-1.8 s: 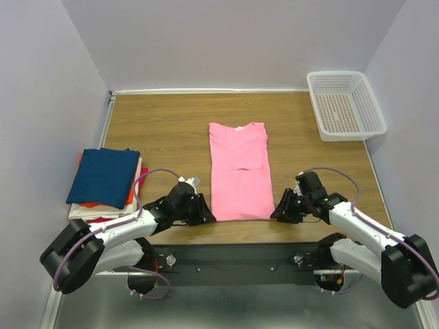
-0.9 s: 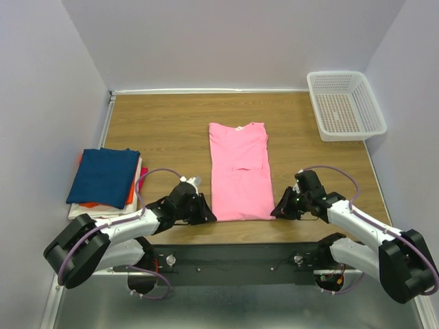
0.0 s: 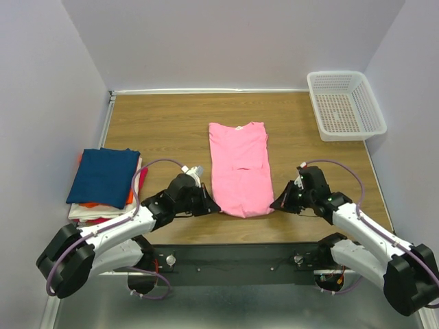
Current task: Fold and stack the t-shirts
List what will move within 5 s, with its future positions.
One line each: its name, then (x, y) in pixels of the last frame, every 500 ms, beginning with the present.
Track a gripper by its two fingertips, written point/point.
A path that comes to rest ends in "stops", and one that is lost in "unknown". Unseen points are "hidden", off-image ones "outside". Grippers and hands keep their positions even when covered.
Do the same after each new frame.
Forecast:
pink t-shirt: (241, 171) (239, 163) (240, 172) (242, 179) (242, 172) (243, 160) (242, 151) (241, 146) (240, 146) (241, 149) (245, 166)
robot's left gripper: (221, 209)/(221, 209) (224, 189)/(224, 189) (216, 202)/(216, 202) (215, 214)/(215, 214) (218, 189)/(218, 189) (214, 150)/(214, 150) (209, 143)/(209, 143) (205, 135)/(207, 134) (197, 123)/(199, 121) (225, 149)/(225, 149) (229, 172)/(229, 172)
robot's right gripper: (271, 205)/(271, 205) (267, 181)/(267, 181) (270, 190)/(270, 190) (276, 207)/(276, 207) (273, 180)/(273, 180) (263, 137)/(263, 137) (255, 126)/(255, 126) (251, 121)/(260, 126) (256, 122)/(264, 125) (248, 142)/(256, 143) (255, 163)/(263, 164)

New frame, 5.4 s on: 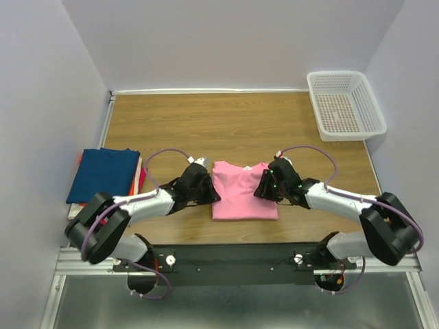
robot's left gripper: (220, 197)/(220, 197) (210, 165)/(212, 165) (209, 171)/(212, 171) (214, 170)/(216, 169) (209, 169)/(211, 168) (212, 167)/(215, 167) (215, 168)/(218, 167) stops
robot's right gripper: (255, 193)/(263, 194) (262, 172)/(271, 174) (269, 174)/(278, 175) (269, 172)/(276, 174) (270, 169)/(276, 171) (269, 172)/(276, 174) (270, 172)/(277, 173) (271, 169)/(278, 171) (270, 170)/(277, 172) (271, 170)/(273, 170) (272, 167)/(272, 167)

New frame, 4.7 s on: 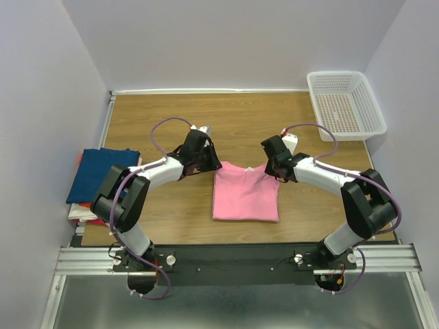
pink t-shirt: (246, 193) (246, 193) (246, 192) (247, 190) (250, 182) (251, 178) (251, 178) (254, 178) (256, 177) stops
robot's left gripper: (219, 166)/(221, 166) (216, 167)/(219, 166) (219, 168)/(219, 168) (220, 161)/(220, 161) (223, 153)/(223, 153) (217, 140)/(224, 139) (229, 167)/(229, 167) (234, 184)/(234, 184) (225, 179)/(242, 178) (214, 182)/(229, 178) (225, 180)/(237, 177)
robot's right gripper: (272, 169)/(272, 169) (272, 166)/(272, 166) (273, 166)/(273, 166) (277, 164)/(277, 164) (285, 164)/(285, 164) (282, 159)/(291, 163) (266, 163)/(271, 165) (277, 169)/(280, 170) (266, 155)/(271, 157) stops

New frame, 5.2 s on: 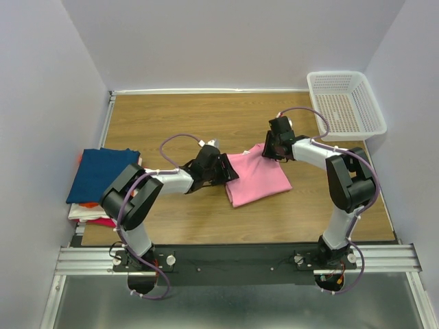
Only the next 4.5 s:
pink t-shirt: (256, 175) (254, 174) (217, 155) (172, 143) (140, 135) (123, 132) (111, 131) (106, 145) (105, 162) (102, 171)
robot's left gripper: (229, 179)/(238, 176) (230, 175)/(230, 175) (195, 153)/(195, 153) (154, 128)/(154, 128) (128, 120)/(128, 120) (111, 117)/(111, 117) (97, 117)/(97, 117) (92, 126)/(92, 126) (89, 177)/(105, 157) (95, 159)/(113, 140)
robot's right gripper: (263, 155)/(268, 156) (261, 150)/(273, 152) (263, 134)/(276, 138) (263, 137)/(276, 141) (263, 137)/(276, 141) (262, 137)/(275, 141) (262, 137)/(275, 141) (262, 137)/(275, 141) (260, 140)/(273, 143) (259, 140)/(273, 144)

